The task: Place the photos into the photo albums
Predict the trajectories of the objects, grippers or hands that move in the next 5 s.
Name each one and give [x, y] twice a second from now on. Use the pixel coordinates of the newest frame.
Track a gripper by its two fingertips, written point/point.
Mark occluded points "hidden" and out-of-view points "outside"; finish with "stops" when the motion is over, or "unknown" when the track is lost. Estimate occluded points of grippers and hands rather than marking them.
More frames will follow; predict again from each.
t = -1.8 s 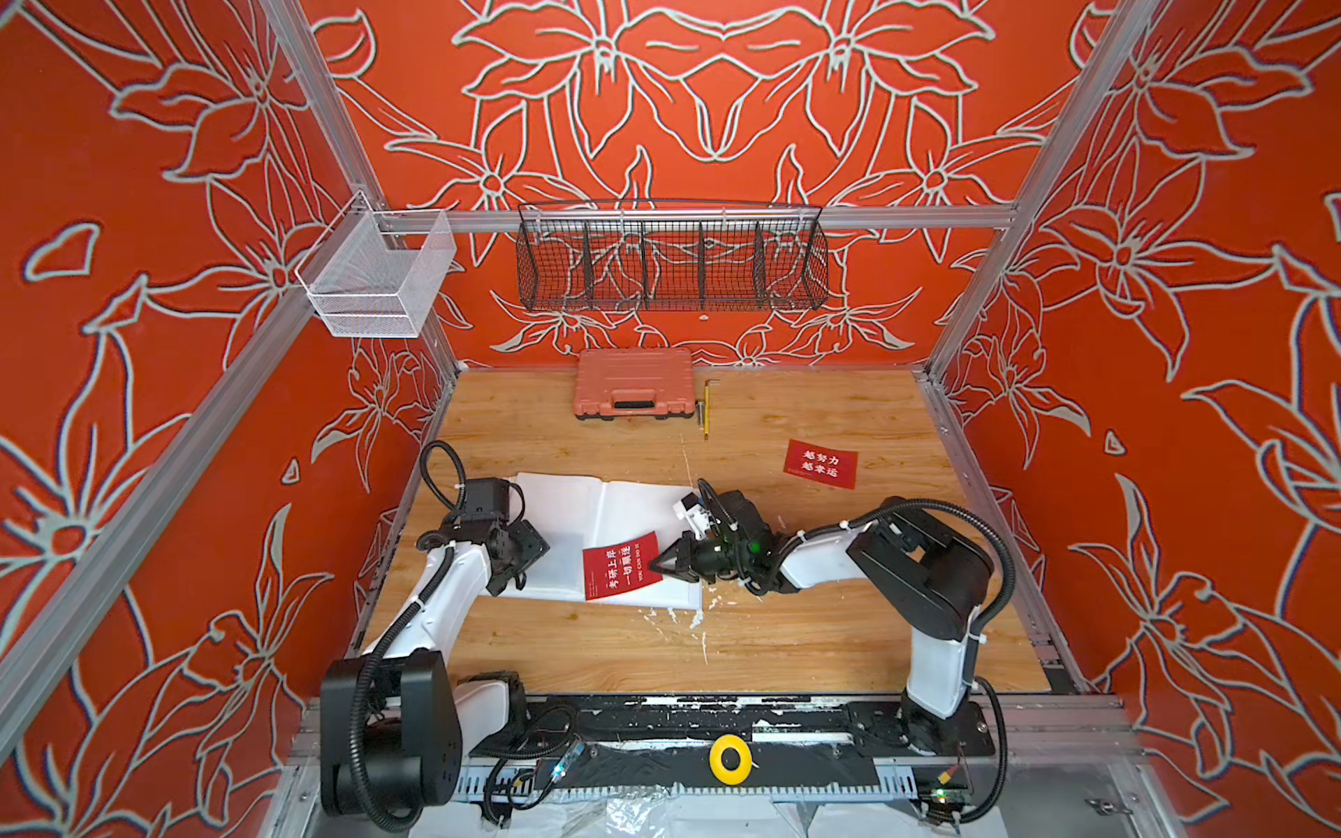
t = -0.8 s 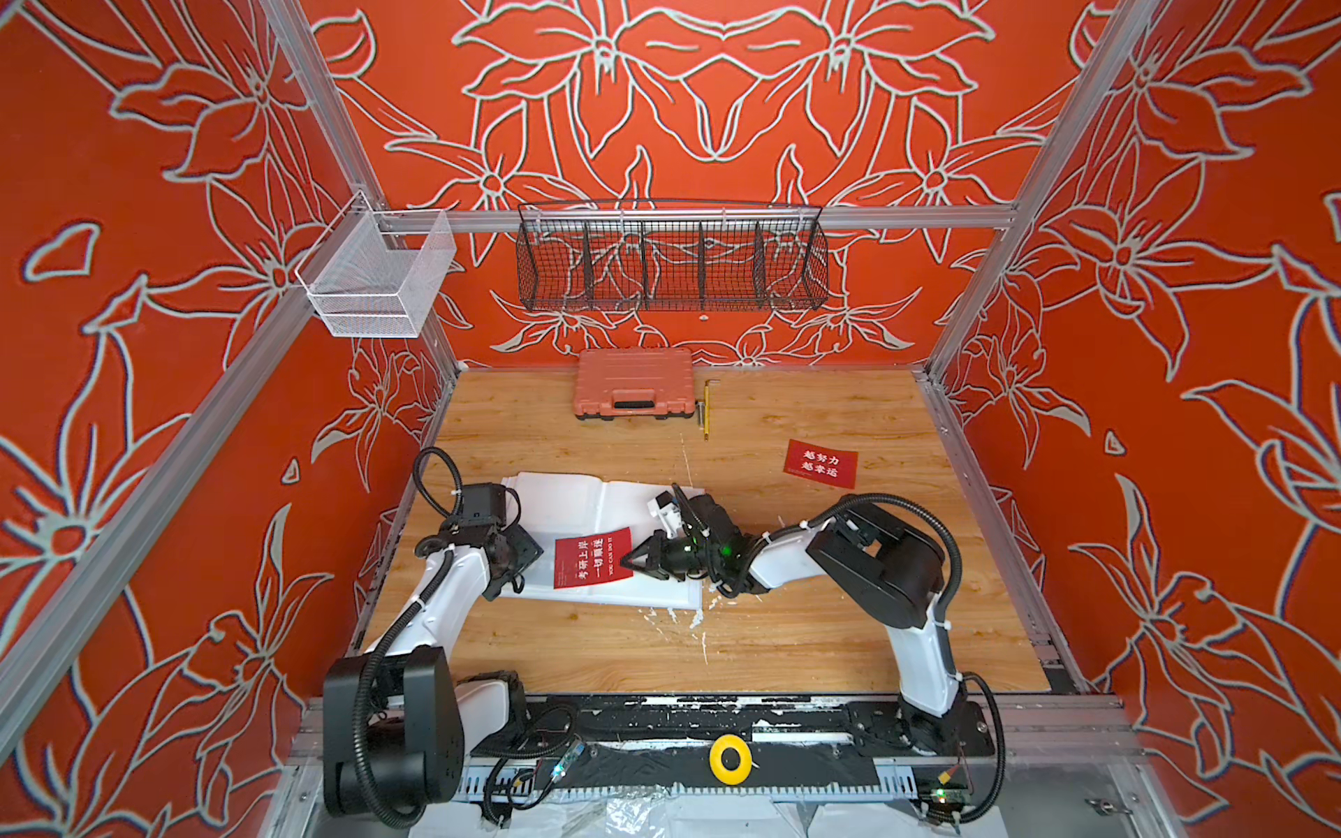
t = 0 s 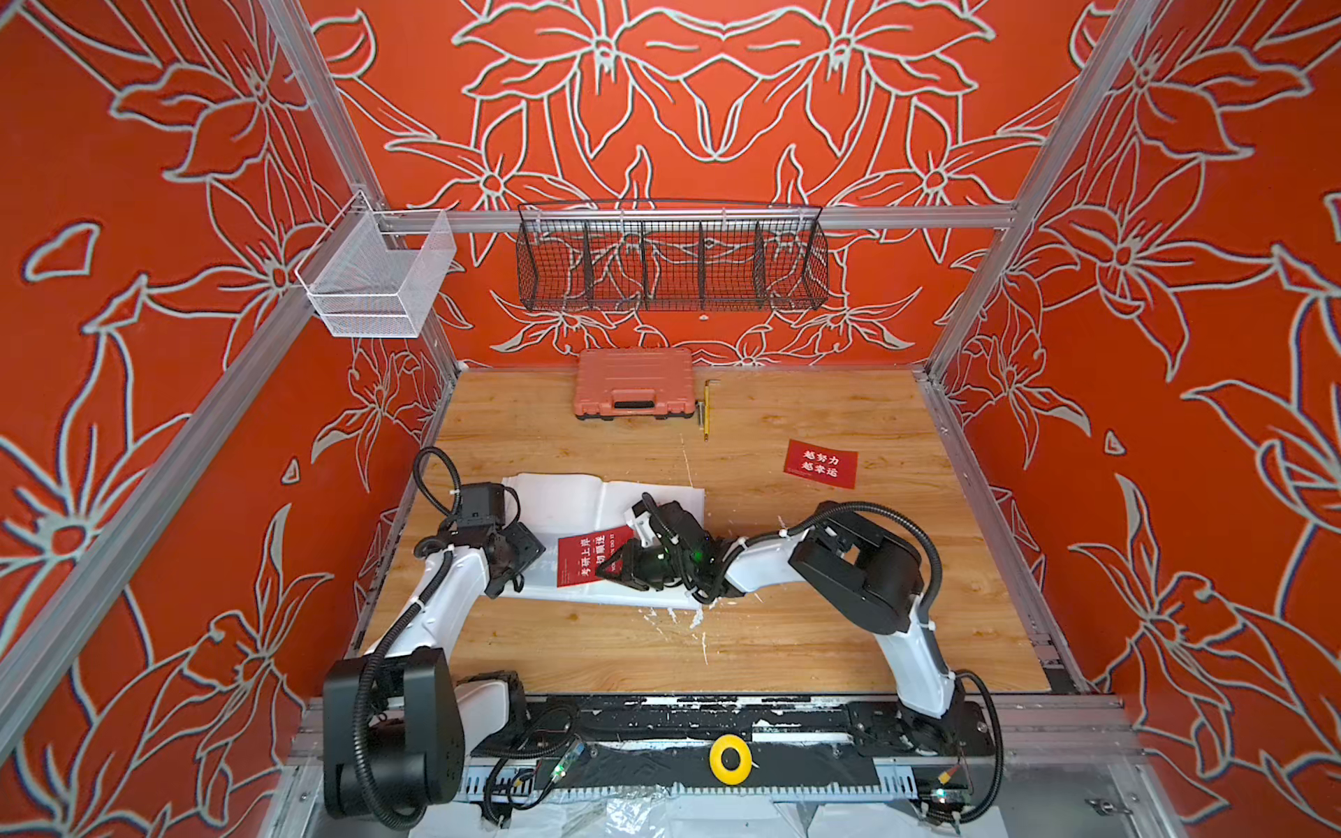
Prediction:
red photo card with vertical text: [595, 555] [595, 555] [588, 555] [579, 555] [570, 555] [566, 555] [566, 555] [566, 555] [564, 555] [549, 555] [545, 555]
right gripper: [597, 566]/[599, 574] [613, 567]/[617, 576] [610, 569]/[614, 578] [603, 570]/[606, 581] [596, 572]/[599, 584] [585, 553]/[587, 566] [569, 556]/[571, 568] [586, 562]/[588, 575] [576, 551]/[578, 564] [559, 547]/[562, 559] [555, 557]/[557, 570]

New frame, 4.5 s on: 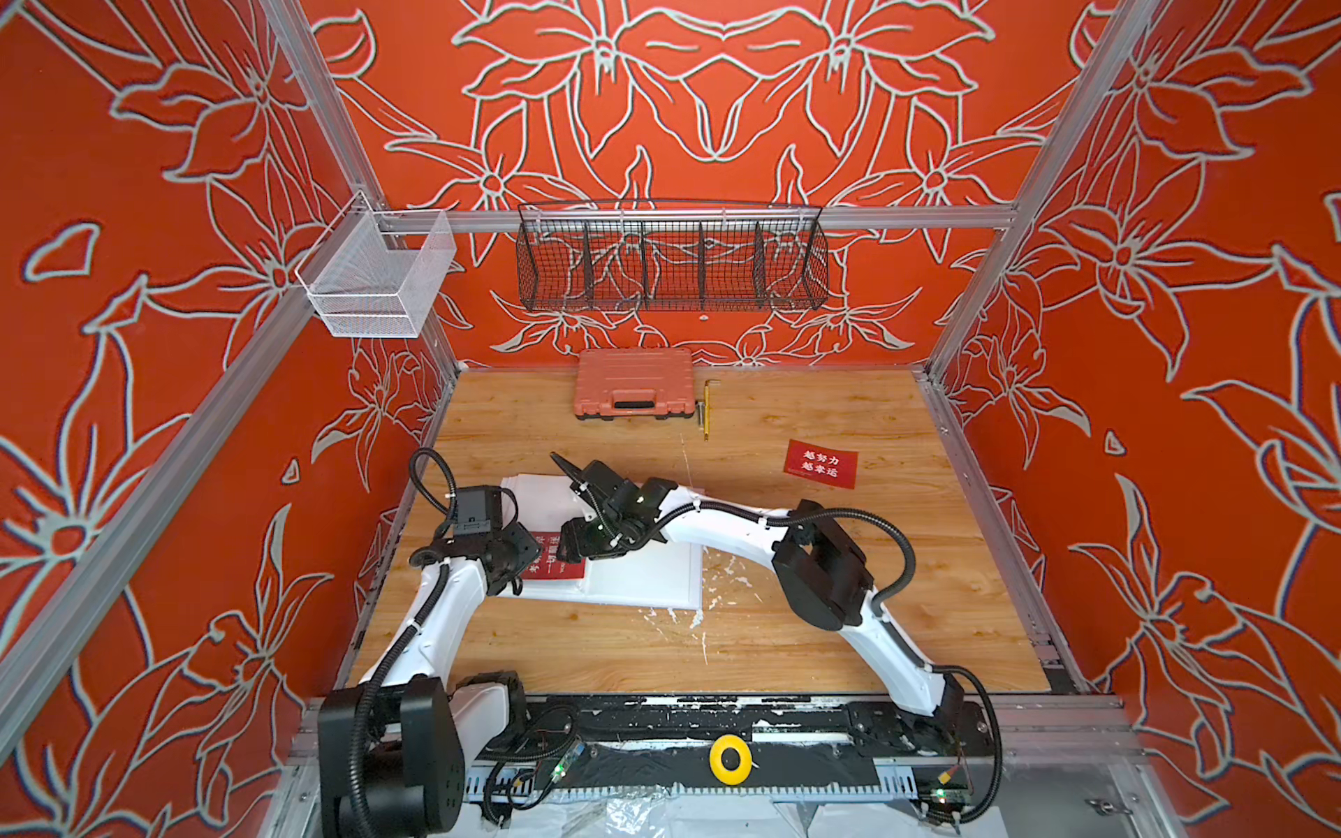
left gripper: [536, 549]/[530, 557] [536, 549]/[530, 557] [549, 538]/[542, 547] [597, 505]/[588, 516] [705, 462]/[697, 473] [779, 451]/[771, 461] [787, 454]/[780, 464] [795, 452]/[789, 462] [799, 448]/[792, 458] [790, 446]/[784, 457] [783, 447]/[777, 457]
right gripper: [559, 547]/[562, 559] [555, 557]/[557, 570] [645, 523]/[643, 535] [743, 481]/[744, 492] [818, 471]/[820, 481] [856, 466]/[856, 474] [852, 459]/[854, 467] [844, 448]/[848, 458] [833, 449]/[837, 457] [826, 452]/[830, 460] [818, 460]/[820, 466]

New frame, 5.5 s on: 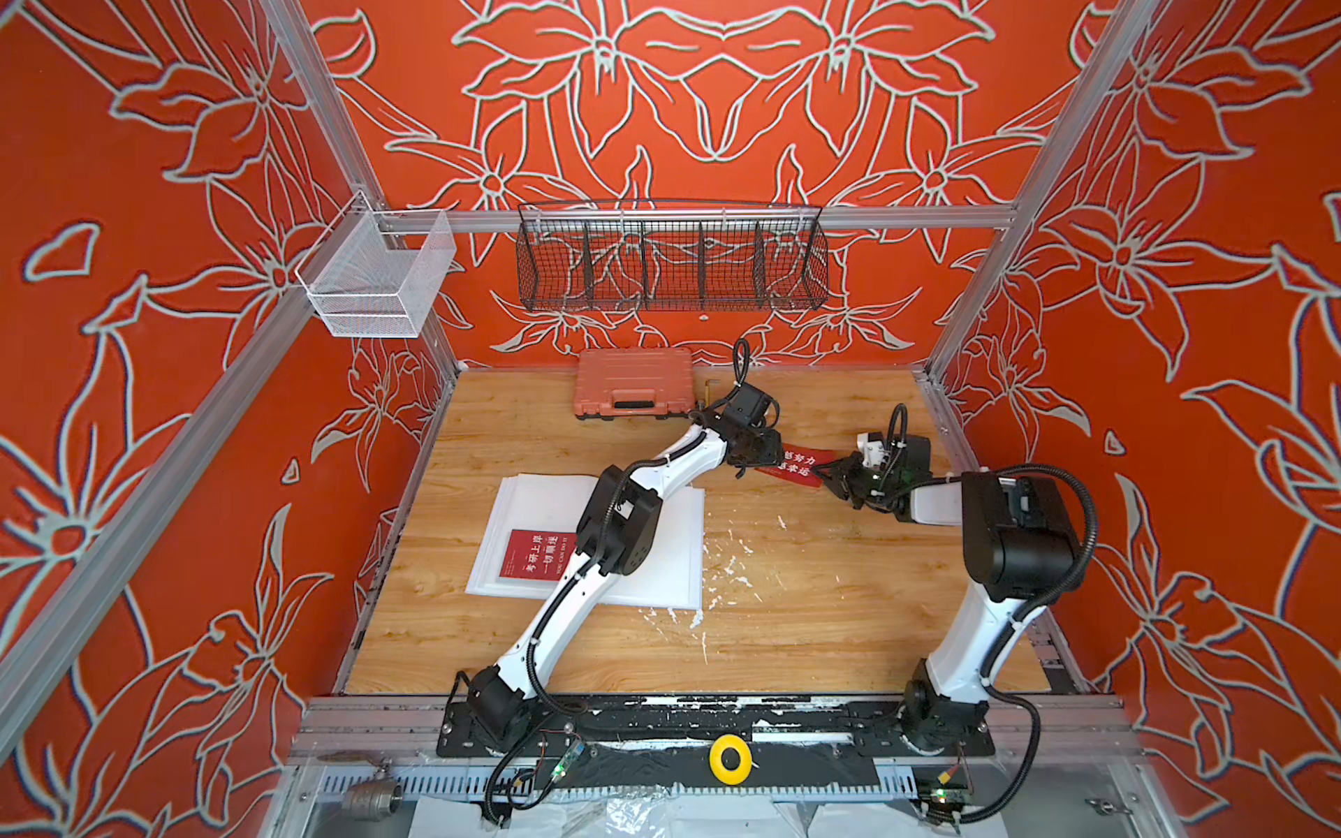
red photo card with horizontal text: [796, 463] [795, 458] [741, 481] [687, 498] [656, 502] [624, 505] [618, 505] [610, 501] [608, 511] [614, 502] [610, 497]
left gripper: [782, 450]/[775, 461] [754, 456]/[746, 467] [682, 474]/[673, 484] [616, 496]/[608, 506] [570, 515]/[563, 525] [524, 534]/[517, 545] [524, 545]/[517, 553] stops
right gripper: [813, 467]/[815, 473] [817, 462]/[817, 466] [763, 482]/[763, 486] [709, 496]/[709, 501] [676, 500]/[676, 504] [643, 503]/[643, 507] [639, 503]/[639, 507] [631, 499]/[631, 503] [629, 511]/[629, 515] [633, 501]/[633, 505] [631, 497]/[631, 501]

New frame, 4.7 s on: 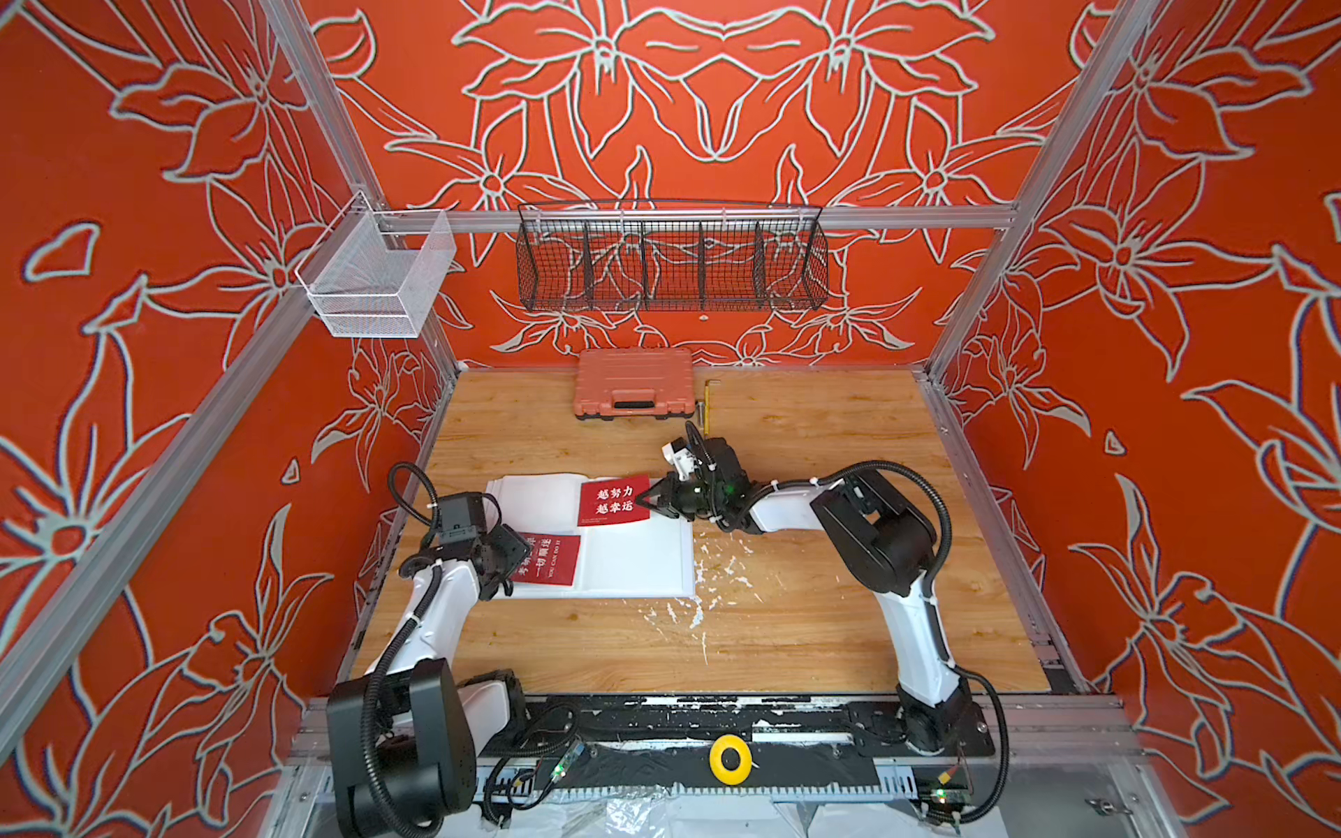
red photo card with horizontal text: [616, 499] [602, 497] [580, 499] [563, 501] [563, 502] [562, 502] [555, 503] [543, 503] stops
right gripper: [635, 497]/[635, 501] [623, 497]/[623, 501] [601, 498]/[601, 502] [583, 500]/[583, 506] [579, 500]/[580, 508] [576, 499]/[577, 510] [567, 499]/[569, 511] [555, 501]/[557, 511] [567, 510]/[568, 521] [595, 490]/[595, 500] [645, 496]/[643, 506]

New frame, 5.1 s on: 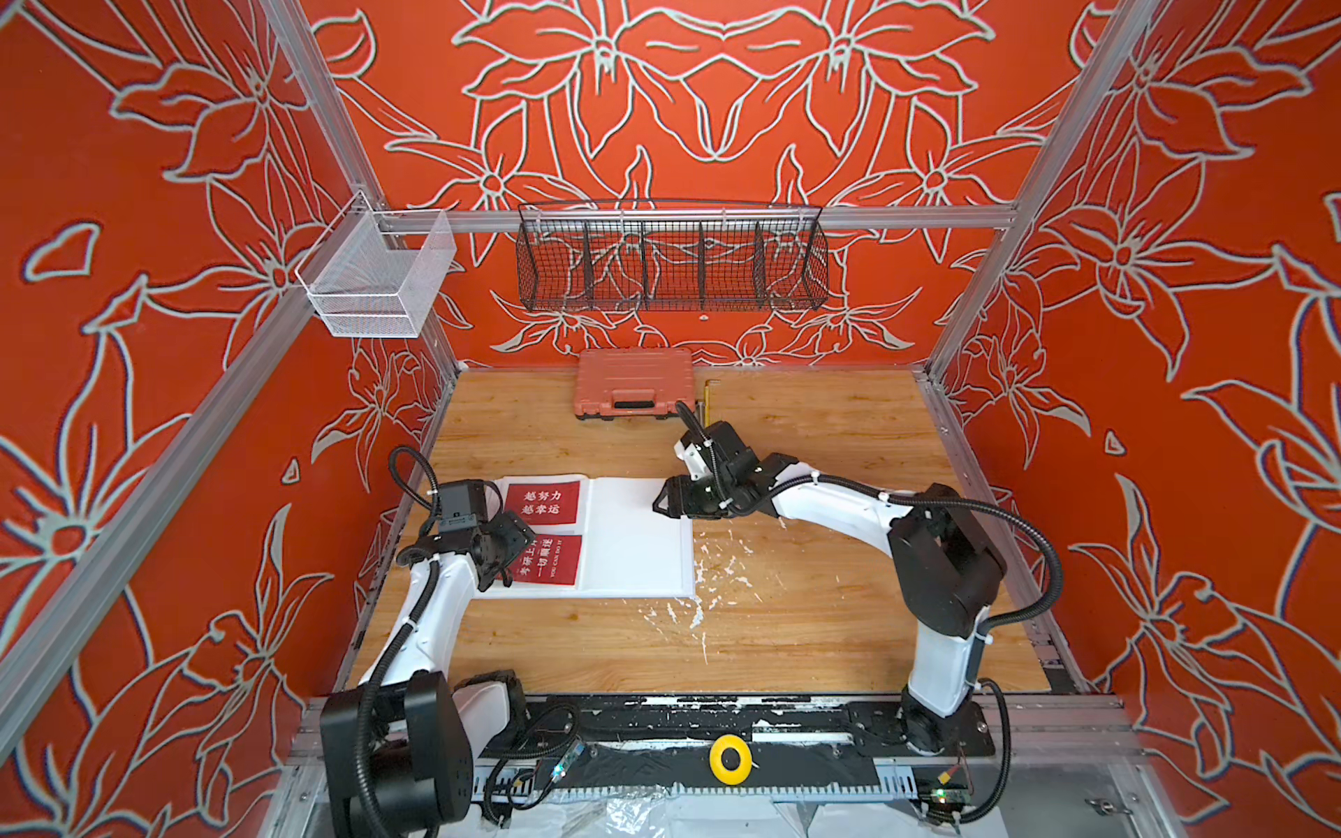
red photo card with vertical text: [539, 557] [539, 557] [539, 557] [539, 557] [551, 551] [555, 545] [587, 539] [641, 528] [660, 525] stops
red photo card with horizontal text: [541, 503] [541, 503] [541, 503] [541, 503] [553, 497] [553, 491] [580, 486] [633, 476] [652, 474] [650, 476] hidden
white photo album: [583, 536] [583, 536] [583, 536] [583, 536] [593, 532] [591, 527] [620, 520] [674, 509] [696, 506] stops
left gripper: [532, 536]/[526, 545] [515, 511]/[507, 522] [524, 507]/[515, 517] [520, 505]/[511, 516] [534, 503]/[526, 513] [543, 505]/[535, 515] [572, 505]/[564, 515] [626, 499]/[617, 510] [644, 498]/[636, 507] [667, 495]/[658, 502] [696, 494]/[686, 499]
right gripper: [656, 499]/[654, 509] [694, 524]/[689, 534] [694, 526]/[689, 536] [690, 528]/[687, 538] [683, 524]/[683, 532] [685, 511]/[694, 525] [694, 506]/[703, 522] [735, 506]/[748, 519] [775, 514]/[787, 524] [792, 523]/[800, 533] [785, 525]/[795, 537]

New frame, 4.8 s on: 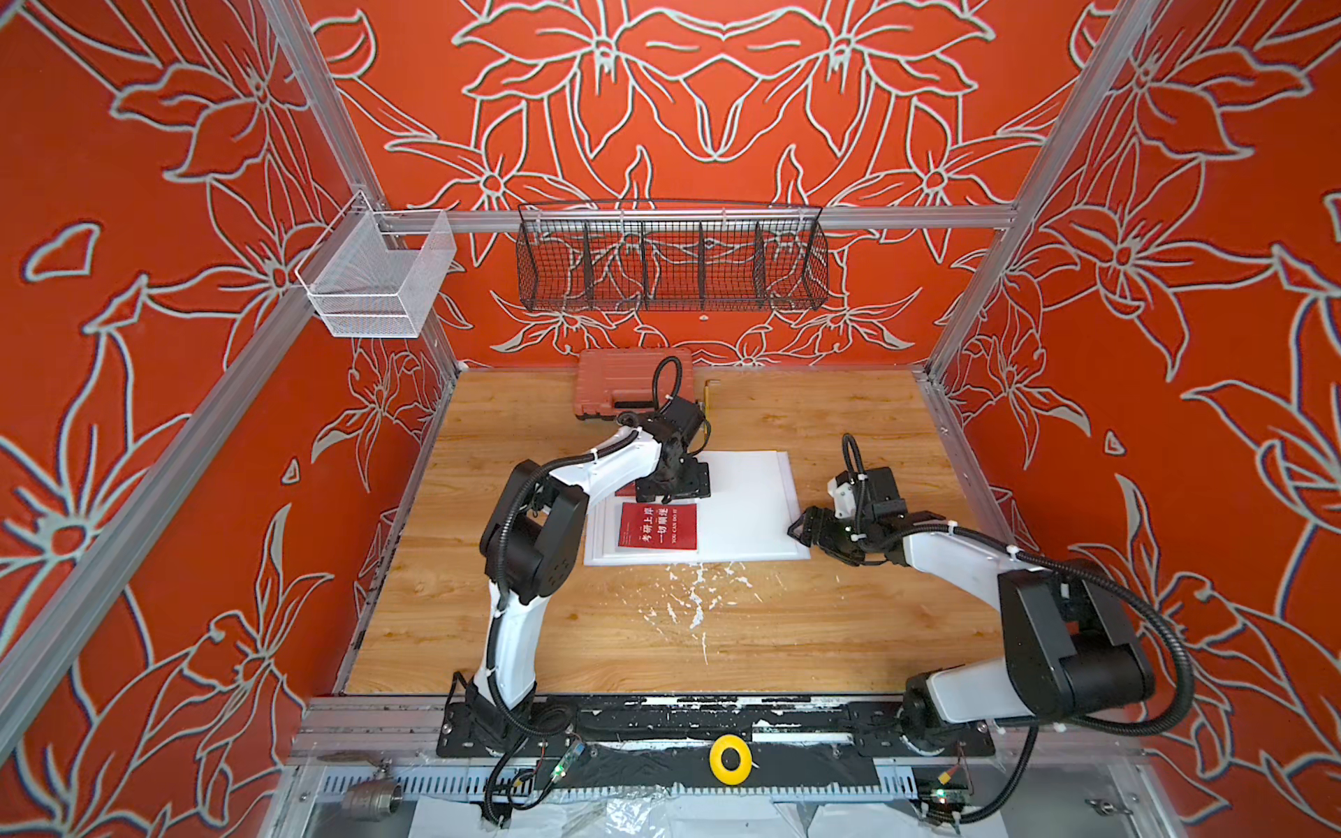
left gripper: [706, 490]/[696, 494] [681, 501]/[670, 505] [647, 505]/[637, 509] [643, 505]/[635, 513] [634, 504]/[626, 512] [626, 502]/[618, 510] [624, 495]/[617, 504] stops
right gripper: [788, 528]/[796, 538] [782, 522]/[792, 534] [777, 515]/[786, 528] [761, 524]/[765, 541] [709, 514]/[714, 529] [669, 507]/[673, 519] [672, 506]/[676, 518] [691, 502]/[696, 514] [752, 502]/[759, 513] [769, 513]/[778, 522] [765, 504]/[774, 515]

